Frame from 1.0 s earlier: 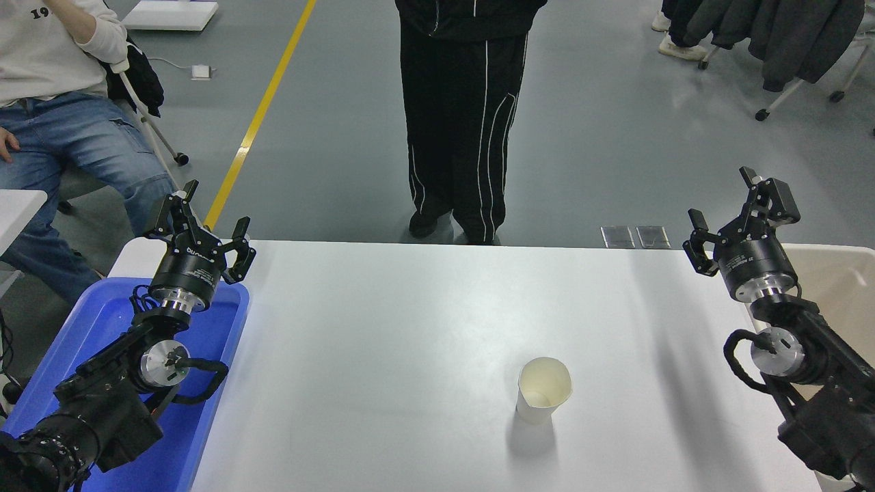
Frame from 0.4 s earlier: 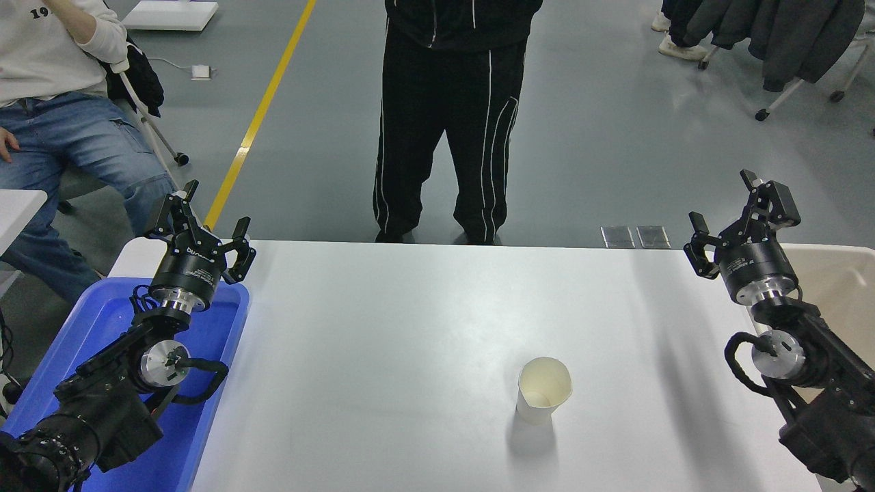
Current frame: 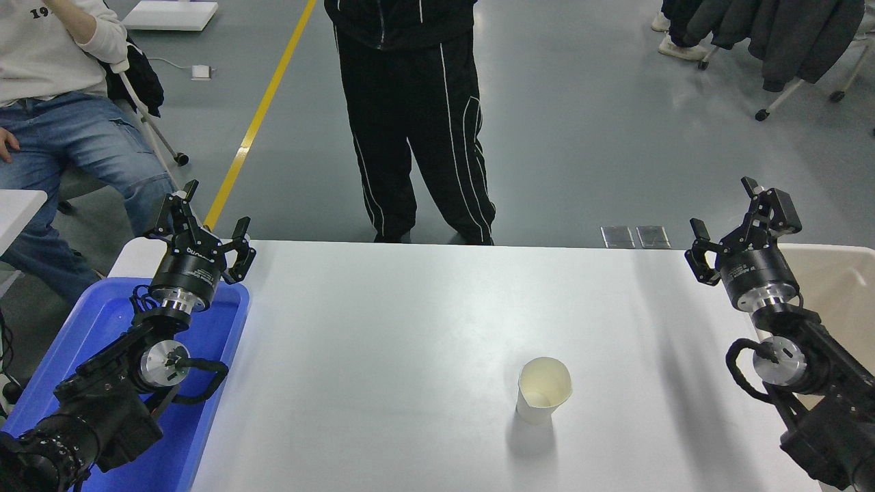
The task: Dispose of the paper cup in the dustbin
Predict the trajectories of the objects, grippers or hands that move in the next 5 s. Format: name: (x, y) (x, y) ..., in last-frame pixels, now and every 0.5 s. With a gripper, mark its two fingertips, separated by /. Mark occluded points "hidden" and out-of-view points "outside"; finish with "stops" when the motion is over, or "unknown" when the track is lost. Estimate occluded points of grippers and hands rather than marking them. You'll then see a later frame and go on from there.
white paper cup: (543, 390) (543, 390) (543, 390) (543, 390) (543, 390) (543, 390) (543, 390) (543, 390) (557, 371) (555, 357) (549, 272)
right gripper: (694, 220)/(745, 178) (699, 224)/(745, 182) (692, 210)/(719, 161) (627, 192)/(642, 175) (567, 226)/(578, 227) (528, 323)/(540, 333) (526, 360)/(540, 372) (543, 379)/(556, 390) (569, 362)/(580, 375) (566, 349)/(580, 363) (561, 271)/(573, 274)

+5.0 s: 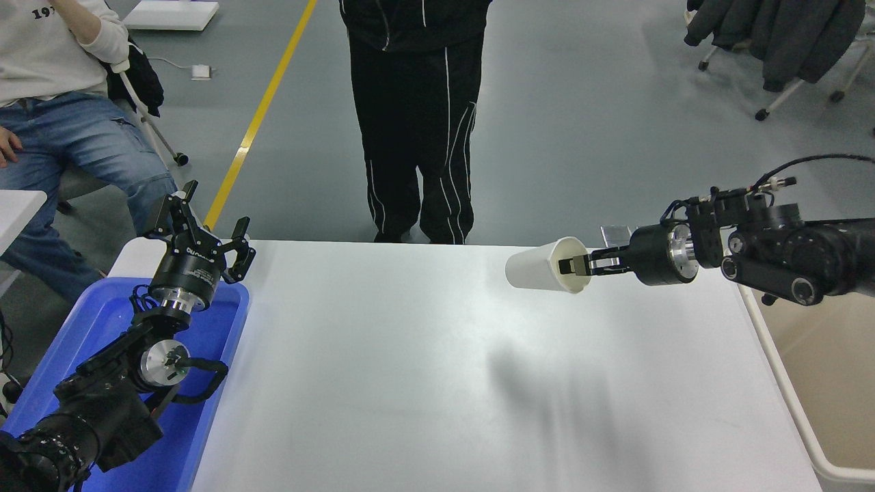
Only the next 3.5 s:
white paper cup: (548, 267) (616, 154) (737, 87) (850, 141) hidden (864, 323) (805, 391) hidden
right gripper: (561, 265)/(573, 268) (632, 162)/(645, 163) (742, 101)/(753, 106) (864, 157)/(871, 157) outside (870, 325)/(874, 331) (855, 332)/(870, 325) (844, 279)/(859, 272)

